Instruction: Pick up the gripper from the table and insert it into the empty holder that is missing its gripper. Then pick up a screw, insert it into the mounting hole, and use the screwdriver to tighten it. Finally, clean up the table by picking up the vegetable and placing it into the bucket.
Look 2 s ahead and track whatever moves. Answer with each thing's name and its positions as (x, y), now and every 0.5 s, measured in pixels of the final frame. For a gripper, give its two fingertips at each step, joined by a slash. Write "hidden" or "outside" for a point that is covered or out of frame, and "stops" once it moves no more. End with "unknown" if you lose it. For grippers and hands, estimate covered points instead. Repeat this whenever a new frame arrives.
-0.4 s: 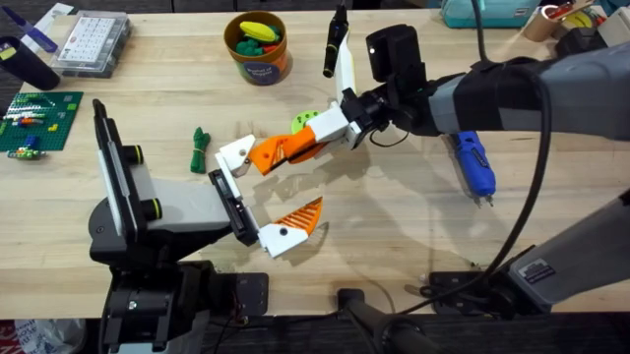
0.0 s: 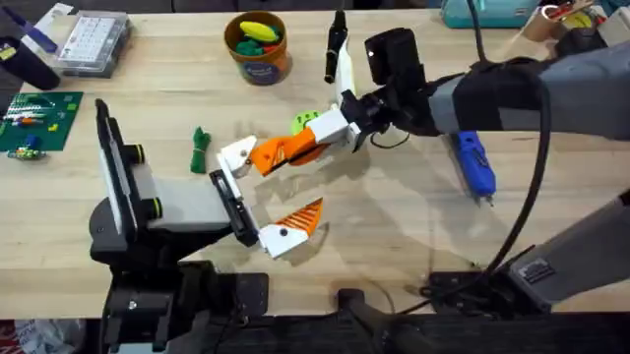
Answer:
right gripper: (265, 172)/(269, 173) (265, 172)/(269, 173) (265, 173)/(269, 174) (257, 173)/(261, 175) (250, 173)/(254, 175)

